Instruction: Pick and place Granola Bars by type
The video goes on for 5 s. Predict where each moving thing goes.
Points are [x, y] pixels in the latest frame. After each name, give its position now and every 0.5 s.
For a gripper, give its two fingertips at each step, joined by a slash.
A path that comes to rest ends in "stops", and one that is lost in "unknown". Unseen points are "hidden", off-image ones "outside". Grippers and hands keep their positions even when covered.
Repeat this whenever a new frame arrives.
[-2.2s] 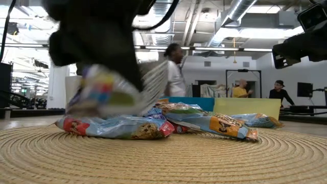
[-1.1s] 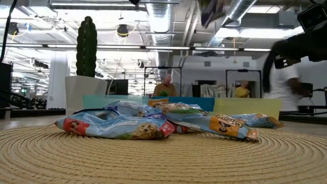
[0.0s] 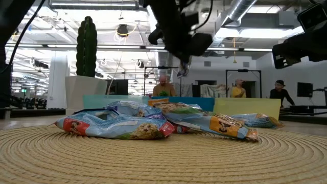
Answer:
purple and blue granola bar: [183, 66] [172, 82] [165, 91] hidden hidden hidden hidden hidden hidden hidden hidden
robot's left gripper: [185, 63]/[185, 63] [165, 80]/[165, 80] [163, 95]/[163, 95] [162, 98]/[164, 98] [161, 98]/[166, 99] [178, 92]/[182, 92] [211, 78]/[213, 79] [229, 67]/[229, 67] [213, 73]/[212, 73] [171, 83]/[167, 83] [184, 81]/[175, 83]

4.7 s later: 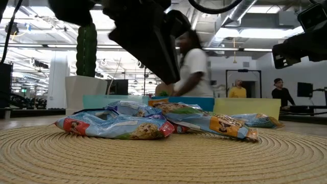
orange and blue granola bar: [204, 121] [204, 121] [204, 121] [204, 120] [205, 119] [206, 105] [209, 38] [216, 12] [223, 7] [226, 7] [227, 9]
robot's left gripper: [177, 81]/[173, 82] [187, 82]/[175, 86] [189, 99]/[177, 107] [195, 115]/[185, 122] [191, 118]/[189, 119] [193, 114]/[193, 114] [204, 21]/[204, 21] [214, 23]/[215, 23] [229, 4]/[230, 3] [231, 2]/[232, 2] [229, 9]/[230, 8]
robot's right gripper: [286, 44]/[274, 50] [286, 44]/[274, 50] [286, 44]/[274, 50] [286, 44]/[274, 50] [286, 45]/[274, 50] [286, 44]/[274, 50] [283, 32]/[272, 42] [271, 21]/[262, 32] [256, 13]/[247, 28] outside/[235, 14] outside/[224, 7]

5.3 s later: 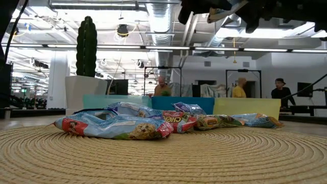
orange and blue granola bar: [226, 12] [225, 13] [227, 28] [229, 45] [232, 63] [230, 71] [226, 76] [227, 87] [226, 95] [221, 98] [217, 102]
robot's left gripper: [228, 9]/[229, 9] [228, 10]/[229, 9] [220, 24]/[228, 15] [219, 25]/[229, 13] [221, 23]/[231, 11] [221, 22]/[231, 11] [219, 26]/[229, 15] [218, 29]/[227, 18] stops
robot's right gripper: outside/[225, 5] [226, 3]/[224, 6] [222, 21]/[222, 24] [225, 53]/[226, 54] [229, 59]/[231, 59] [226, 57]/[228, 57] [221, 66]/[223, 66] [220, 80]/[222, 81] [221, 95]/[223, 96] [214, 96]/[216, 97] [210, 93]/[214, 97]

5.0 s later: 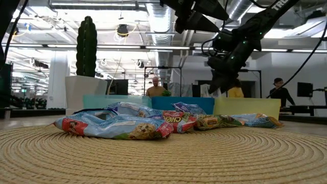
robot's left gripper: [217, 30]/[226, 19] [216, 31]/[225, 21] [218, 28]/[226, 18] [182, 24]/[186, 13] [132, 44]/[130, 31] [126, 50]/[124, 38] [118, 57]/[113, 46] stops
robot's right gripper: [210, 93]/[214, 97] [209, 93]/[214, 95] [212, 65]/[215, 69] [230, 52]/[232, 57] [242, 80]/[246, 82] [247, 106]/[251, 106] [246, 111]/[252, 112] [246, 111]/[252, 112] [245, 115]/[250, 117] [247, 124]/[251, 124] [247, 124]/[249, 124]

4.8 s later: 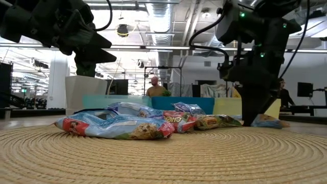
orange and blue granola bar: [258, 121] [257, 120] [250, 115] [238, 92] [226, 64] [225, 60] [225, 67] [228, 72] [235, 100] hidden hidden
robot's right gripper: [246, 126]/[250, 126] [247, 124]/[248, 124] [246, 123]/[246, 123] [230, 91]/[231, 92] [220, 62]/[221, 63] [219, 60]/[220, 61] [222, 69]/[223, 70] [225, 73]/[226, 73] [229, 102]/[230, 102] [224, 113]/[226, 113] [223, 113]/[227, 113]

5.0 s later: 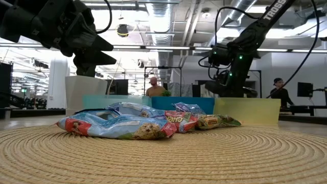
robot's right gripper: [223, 113]/[227, 113] [217, 92]/[221, 93] [196, 47]/[197, 50] outside/[198, 5] [200, 16]/[195, 21] [225, 59]/[210, 62] [236, 100]/[220, 98] [228, 114]/[214, 108] [225, 114]/[212, 110] [224, 114]/[212, 111] [225, 126]/[213, 121]

